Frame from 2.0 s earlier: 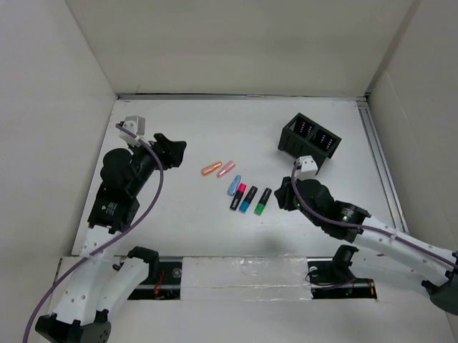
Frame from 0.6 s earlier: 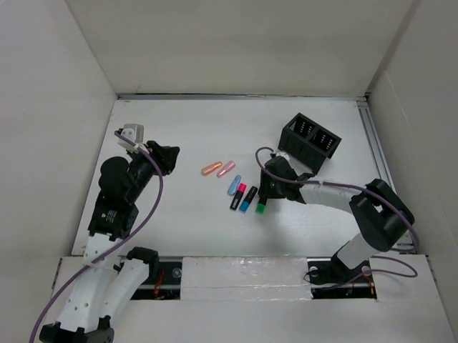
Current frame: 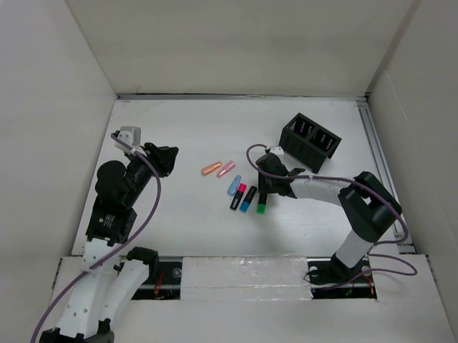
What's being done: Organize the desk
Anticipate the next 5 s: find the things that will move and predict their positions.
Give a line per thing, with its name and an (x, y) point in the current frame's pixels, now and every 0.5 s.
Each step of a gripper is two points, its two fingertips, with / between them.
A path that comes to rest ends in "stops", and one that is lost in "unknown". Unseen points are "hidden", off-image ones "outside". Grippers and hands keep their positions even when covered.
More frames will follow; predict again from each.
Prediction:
green-capped black highlighter: (263, 200) (263, 201) (264, 204) (272, 163) (311, 129) hidden hidden hidden hidden hidden hidden
robot's right gripper: (261, 187)/(269, 187) (258, 192)/(267, 191) (260, 193)/(264, 193) (268, 153)/(273, 153) (324, 111)/(329, 114) (344, 117)/(348, 120) (339, 119)/(343, 122) (325, 103)/(330, 106) (307, 107)/(312, 109) (294, 109)/(294, 109) (249, 179)/(260, 179)

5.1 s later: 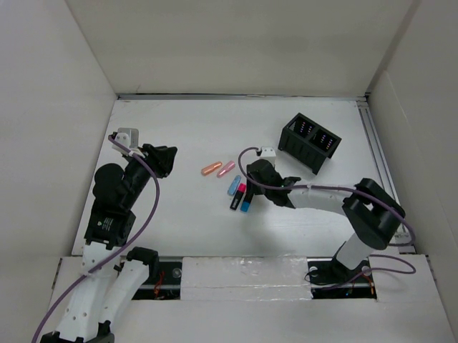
blue-capped black highlighter: (248, 199) (248, 199) (250, 200) (258, 196) (272, 176) (292, 169) (294, 169) (294, 168) (294, 171) hidden (280, 167)
robot's left gripper: (166, 146)/(175, 147) (166, 146)/(174, 147) (165, 146)/(173, 147) (164, 146)/(173, 147) (165, 146)/(173, 147) (165, 146)/(173, 147) (166, 146)/(174, 147) (166, 147)/(174, 148) (159, 149)/(168, 151) stops
robot's right gripper: (248, 183)/(259, 183) (246, 188)/(256, 187) (248, 189)/(255, 188) (253, 183)/(258, 182) (280, 139)/(280, 139) (302, 118)/(302, 118) (293, 163)/(301, 166) (295, 167)/(302, 169) (291, 173)/(304, 176) (266, 184)/(277, 184) (276, 168)/(291, 169)

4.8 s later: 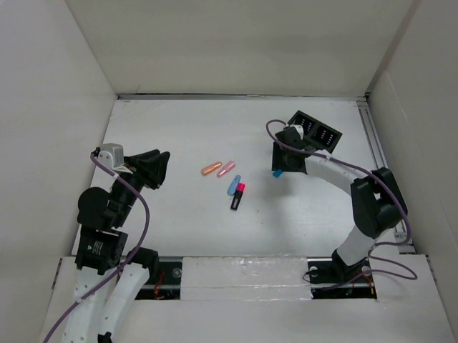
blue-capped black highlighter: (283, 166) (274, 169) (266, 185) (266, 188) (274, 164) (298, 131) hidden hidden hidden hidden hidden
robot's right gripper: (277, 167)/(292, 168) (274, 170)/(280, 171) (259, 196)/(273, 196) (256, 182)/(265, 181) (269, 159)/(274, 159) (312, 96)/(317, 98) (312, 101)/(317, 102) (302, 107)/(309, 109) (289, 110)/(289, 110) (231, 186)/(245, 181) (234, 190)/(243, 187)

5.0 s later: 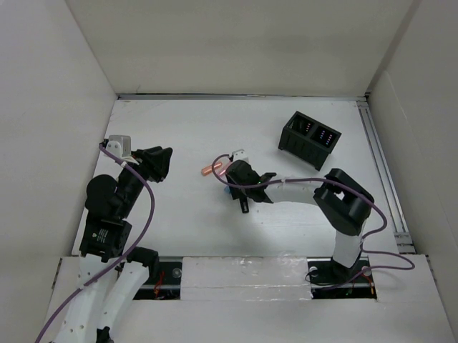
pink-capped black highlighter: (243, 199) (253, 199) hidden hidden hidden hidden (305, 132) stops
translucent blue mini pen: (232, 184) (232, 184) (232, 184) (232, 184) (232, 184) (232, 184) (232, 184) (232, 184) (227, 185) (226, 185) (240, 178)
robot's right gripper: (234, 191)/(244, 187) (246, 187)/(251, 185) (299, 100)/(305, 102) (314, 99)/(319, 101) (307, 104)/(312, 106) (302, 107)/(312, 110) (266, 126)/(266, 126) (232, 182)/(244, 179) (223, 182)/(234, 180) (218, 181)/(229, 178) (230, 182)/(235, 180)

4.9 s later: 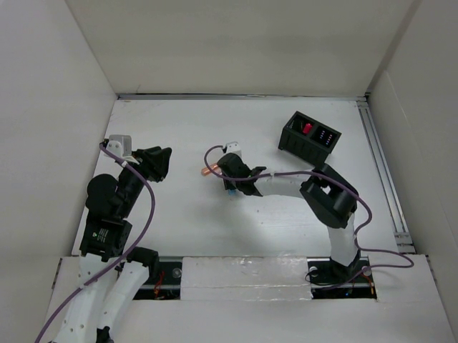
translucent blue mini pen: (231, 185) (267, 155) hidden hidden hidden (327, 144) stops
translucent pink mini pen: hidden (226, 169) (226, 169) (226, 169) (226, 169) (226, 169) (224, 168) (221, 165) (219, 163) (223, 165) (234, 167)
robot's right gripper: (228, 181)/(233, 180) (263, 147)/(268, 147) (331, 116)/(336, 118) (335, 119)/(340, 122) (324, 116)/(335, 121) (230, 152)/(240, 150) (217, 173)/(233, 169) (212, 168)/(229, 163) (213, 161)/(230, 156) (214, 157)/(230, 153) (227, 167)/(243, 162)

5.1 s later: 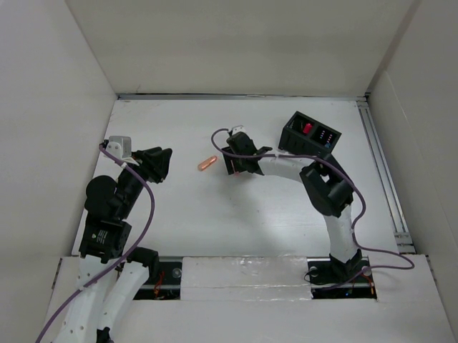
translucent pink mini pen: (238, 168) (238, 163) (253, 151) (298, 115) hidden hidden hidden hidden hidden hidden hidden
robot's right gripper: (231, 167)/(247, 162) (229, 155)/(241, 152) (233, 157)/(238, 156) (298, 99)/(303, 100) (337, 115)/(342, 118) (324, 122)/(335, 127) (256, 126)/(257, 126) (198, 175)/(215, 169) (192, 166)/(209, 162) (204, 162)/(217, 159) (216, 156)/(222, 155)

